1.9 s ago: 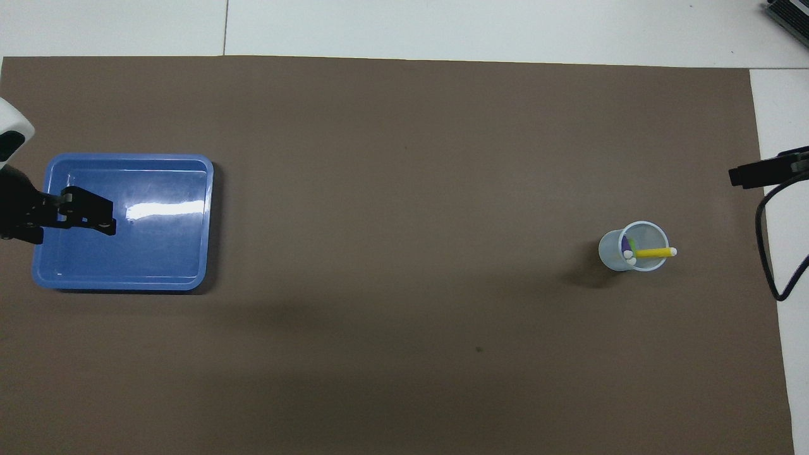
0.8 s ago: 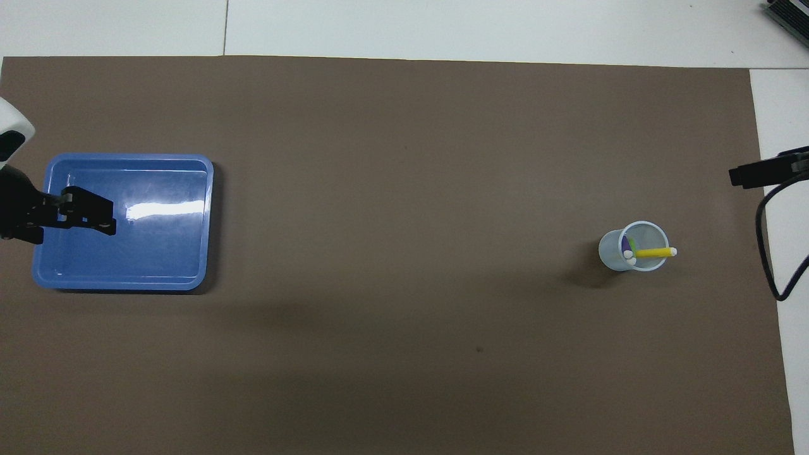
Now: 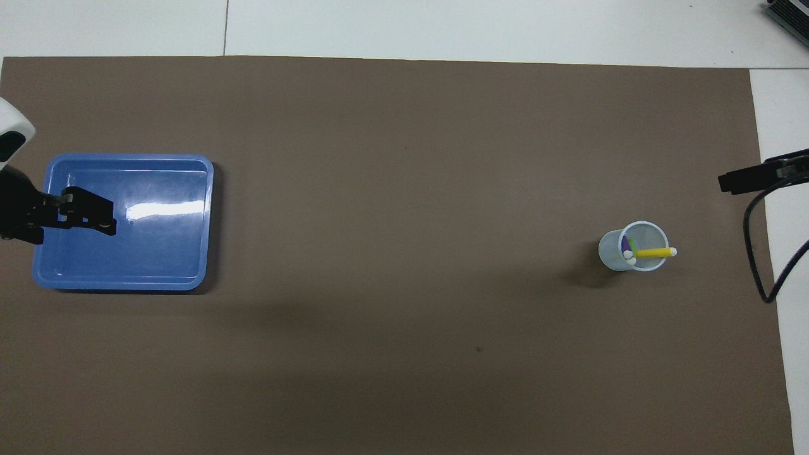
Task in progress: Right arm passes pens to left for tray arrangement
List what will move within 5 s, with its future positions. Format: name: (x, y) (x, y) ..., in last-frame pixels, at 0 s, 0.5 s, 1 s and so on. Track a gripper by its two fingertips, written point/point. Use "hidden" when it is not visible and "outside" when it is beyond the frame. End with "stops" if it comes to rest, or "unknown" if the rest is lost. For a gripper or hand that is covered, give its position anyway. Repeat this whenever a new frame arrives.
robot's right gripper: (788, 168)/(724, 184) (727, 188)/(671, 205) (695, 200)/(644, 217) (685, 207)/(635, 224) (684, 214)/(637, 231) (691, 218)/(647, 237) (682, 227)/(641, 248) (680, 233)/(644, 253) (679, 237)/(647, 256) (671, 242)/(649, 255) (670, 247)/(650, 259)

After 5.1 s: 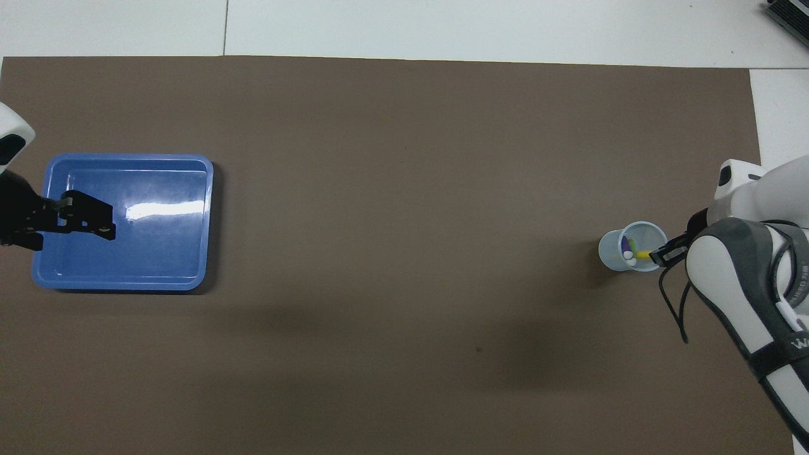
yellow pen: (646, 255) (644, 248) (644, 246) (646, 246) (648, 246) (653, 242) (662, 239) (671, 237) (679, 236) (660, 233) (605, 229)
green pen: (631, 249) (644, 243) (647, 241) (647, 240) (647, 239) (648, 236) (649, 236) (649, 241) (641, 240) stops
purple pen: (624, 245) (636, 238) (638, 236) (638, 235) (638, 235) (638, 232) (640, 232) (639, 237) (630, 246) stops
robot's left gripper: (107, 231)/(38, 242) (106, 231)/(37, 243) (104, 232)/(34, 245) (95, 231)/(26, 251) (85, 228)/(15, 256) (101, 221)/(39, 262) (122, 225)/(69, 274) (142, 226)/(99, 279) (154, 218)/(120, 275) (190, 219)/(164, 278) (242, 227)/(217, 287)
robot's right gripper: (669, 250)/(652, 259) (664, 253)/(657, 257) (664, 253)/(657, 257) (666, 253)/(659, 257) (669, 251)/(662, 255) (676, 248)/(669, 252) (686, 244)/(678, 249) (701, 243)/(693, 248) (715, 242)/(707, 247) (699, 240)/(691, 245) (642, 237)/(636, 242)

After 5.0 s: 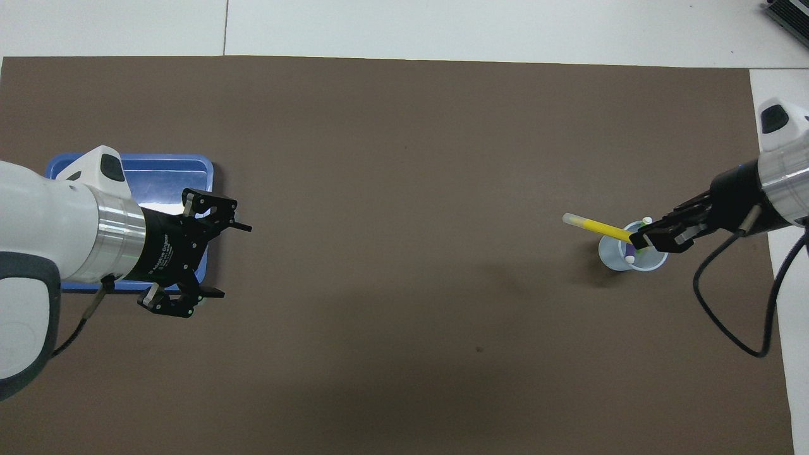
yellow pen: (603, 229) (562, 220) (505, 214) (462, 205) (417, 206) (399, 205) (395, 205) stops
robot's left gripper: (243, 227)/(219, 288) (272, 227)/(253, 290) (307, 205)/(302, 271) (368, 200)/(364, 266) (406, 202)/(397, 265) (408, 198)/(398, 249) (410, 203)/(400, 241) (409, 198)/(400, 236) (412, 197)/(406, 223) (410, 201)/(403, 226) (404, 201)/(401, 214)
robot's right gripper: (640, 236)/(634, 242) (602, 229)/(596, 235) (541, 225)/(536, 230) (499, 218)/(493, 223) (449, 220)/(443, 225) (431, 220)/(425, 224) stops

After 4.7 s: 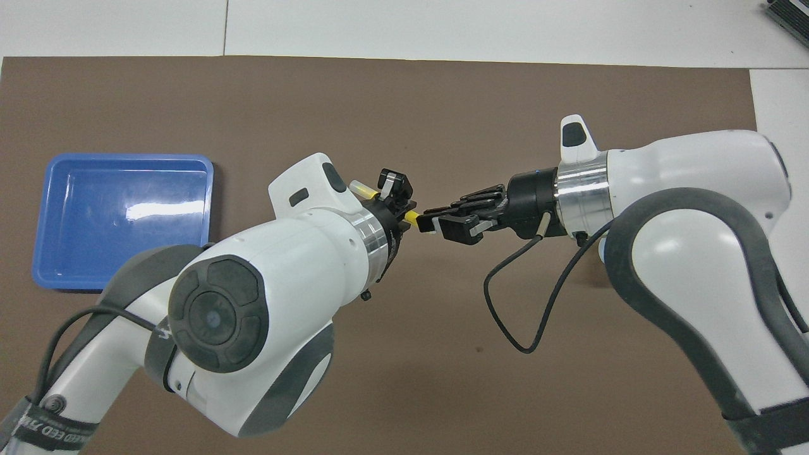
yellow pen: (391, 206) (392, 207) (387, 208) (372, 212) (313, 206) (204, 196) (147, 205) (151, 205) (155, 206) (166, 211) (169, 215)
robot's left gripper: (408, 201)/(403, 220) (404, 201)/(401, 213) (401, 203)/(399, 215) (394, 204)/(392, 216) (323, 194)/(319, 206) (201, 184)/(195, 194) (148, 209)/(138, 214) (150, 211)/(140, 213) (158, 209)/(149, 210) (170, 217)/(161, 217) (173, 219)/(165, 219)
robot's right gripper: (428, 220)/(423, 225) (430, 215)/(425, 220) (427, 216)/(422, 221) (447, 198)/(425, 220) (478, 190)/(449, 223) (543, 183)/(511, 217) (605, 186)/(570, 217) (638, 185)/(602, 216) (653, 186)/(612, 214) (664, 194)/(620, 215) (661, 200)/(622, 218)

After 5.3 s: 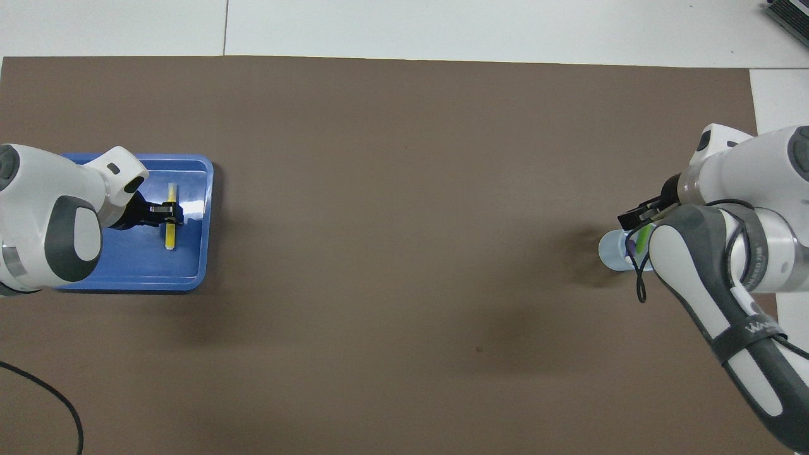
green pen: (641, 240) (641, 241) (641, 242) (640, 243) (641, 243) (648, 245) (658, 247) (669, 252) (672, 253) (633, 253) (577, 254)
robot's left gripper: (178, 218)/(157, 219) (180, 215)/(136, 219) (175, 206)/(130, 222) (177, 196)/(134, 224) (206, 193)/(167, 233) (221, 198)/(184, 244) (217, 197)/(187, 249) (232, 200)/(207, 256) (238, 201)/(215, 258) (263, 202)/(247, 262) (294, 188)/(299, 251)
robot's right gripper: (662, 202)/(623, 221) (662, 213)/(626, 230) (653, 220)/(634, 229) (646, 223)/(638, 227) (645, 227)/(638, 230) (656, 227)/(648, 231) (667, 227)/(659, 231) (683, 234)/(675, 239) (692, 231)/(683, 236) (654, 230)/(645, 236) (598, 232)/(591, 238)

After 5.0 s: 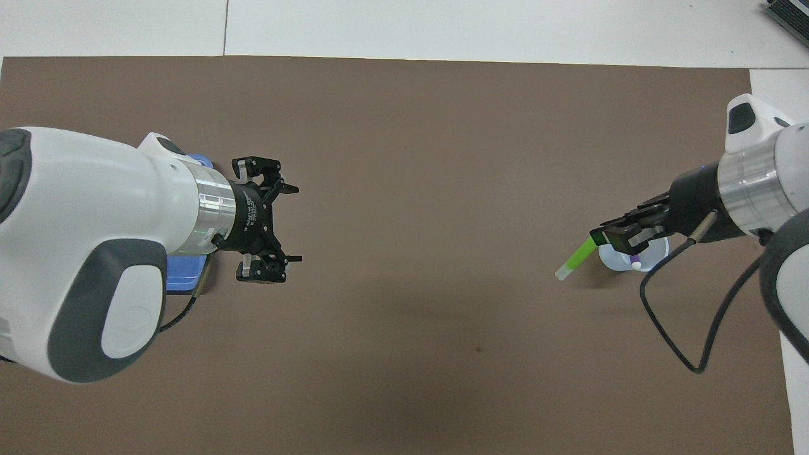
green pen: (582, 254) (538, 252) (496, 252) (457, 250) (430, 249) (423, 248) (423, 248) (422, 251) (421, 254) (418, 252) (424, 259)
robot's left gripper: (290, 191)/(293, 254) (338, 190)/(358, 251) (386, 207)/(414, 266) (433, 217)/(464, 276) (440, 221)/(468, 273) (429, 234)/(453, 281) (427, 237)/(448, 279) (427, 244)/(439, 267) (425, 245)/(430, 257) (422, 243)/(427, 254) (428, 251)/(432, 263)
robot's right gripper: (604, 232)/(597, 238) (561, 231)/(554, 236) (520, 233)/(515, 238) (485, 231)/(480, 237) (455, 226)/(449, 233) (452, 227)/(447, 233) (451, 227)/(447, 234) (450, 231)/(445, 237) (449, 233)/(444, 240) (447, 231)/(442, 238) (472, 201)/(449, 229)

